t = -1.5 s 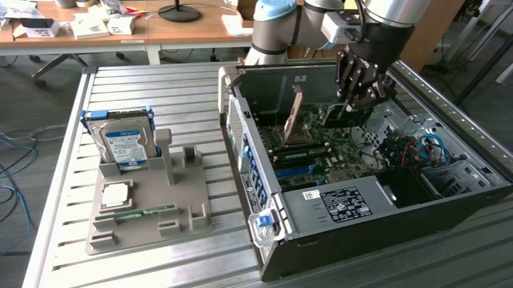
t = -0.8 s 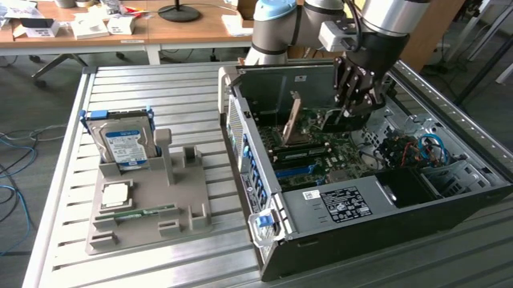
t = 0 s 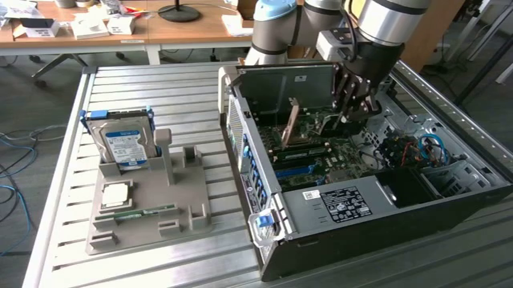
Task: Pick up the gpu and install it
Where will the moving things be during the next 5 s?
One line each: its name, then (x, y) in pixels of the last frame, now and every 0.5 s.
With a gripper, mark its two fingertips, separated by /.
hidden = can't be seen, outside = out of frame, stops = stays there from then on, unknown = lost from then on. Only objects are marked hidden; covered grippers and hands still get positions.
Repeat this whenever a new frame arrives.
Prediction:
graphics card with metal bracket: (321, 129) (320, 131) (319, 133) (317, 135) (317, 136) (317, 136) (316, 137) stops
gripper: (335, 120)/(339, 126) (334, 122)/(338, 128) (333, 124)/(337, 131) (332, 126)/(336, 132) (332, 127)/(335, 134) (331, 128)/(335, 134) stops

